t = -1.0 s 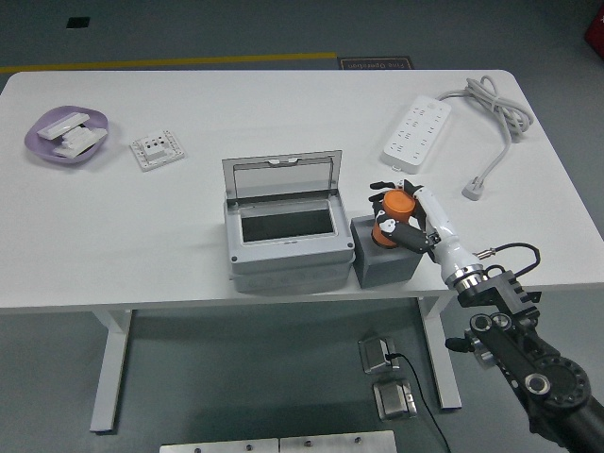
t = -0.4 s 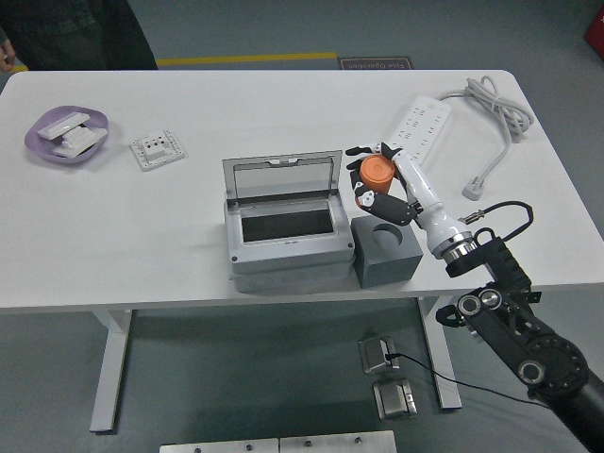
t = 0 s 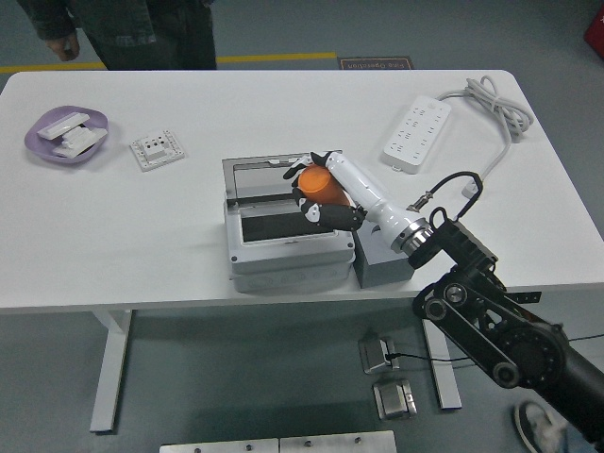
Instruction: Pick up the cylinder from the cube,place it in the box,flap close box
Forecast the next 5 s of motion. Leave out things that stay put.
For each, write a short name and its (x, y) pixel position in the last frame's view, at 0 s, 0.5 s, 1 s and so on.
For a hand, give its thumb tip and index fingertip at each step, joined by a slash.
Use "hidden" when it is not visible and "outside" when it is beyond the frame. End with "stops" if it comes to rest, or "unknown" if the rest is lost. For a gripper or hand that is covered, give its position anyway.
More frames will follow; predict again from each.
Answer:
orange cylinder: (325, 192) (286, 195) (272, 210) (276, 218) (292, 223) stops
transparent box flap: (282, 176) (282, 176) (282, 176) (282, 176) (282, 176) (282, 176) (282, 176) (282, 177) (283, 183) (284, 191) (286, 201)
thin black cable: (491, 353) (462, 352) (510, 351) hidden hidden hidden hidden hidden hidden hidden hidden
white and black robot hand: (299, 199)/(284, 176) (263, 211)/(255, 172) (253, 227)/(237, 190) (249, 237)/(228, 199) (245, 243)/(227, 194) (243, 241)/(220, 182) (266, 155)/(256, 92) (285, 176)/(276, 120) (280, 193)/(269, 136) (280, 216)/(266, 159) (276, 237)/(261, 181)
human hand on the right: outside (266, 80)/(273, 94) (280, 160)/(286, 176) (282, 146)/(290, 178) (285, 135)/(290, 175) (285, 135)/(290, 177) (285, 136)/(290, 186) (284, 136)/(290, 185) (282, 138)/(289, 180) stops
human hand on the left: (75, 51)/(73, 59) (126, 33)/(135, 36) outside (203, 6)/(204, 9) (190, 13)/(197, 16) (192, 13)/(193, 18) stops
second person's hand: outside (426, 348)/(423, 360) (471, 344)/(469, 351) (569, 295)/(573, 304) outside outside outside outside outside outside outside

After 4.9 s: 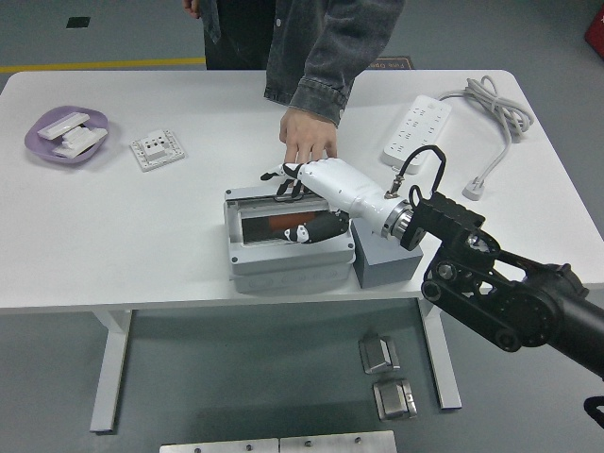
transparent box flap: (286, 199) (287, 210) (288, 217) stops
white and black robot hand: (277, 234)/(261, 177) (277, 243)/(264, 189) (301, 220)/(293, 165) (345, 181)/(354, 127) (390, 183)/(401, 143) (412, 192)/(396, 153) (431, 188)/(402, 152) (446, 167)/(410, 150) (456, 151)/(421, 146) (478, 139)/(447, 132) (500, 121)/(471, 113)
human hand on the right: (282, 141)/(288, 174) (281, 140)/(287, 174) (275, 140)/(286, 148) outside outside outside outside outside outside outside outside

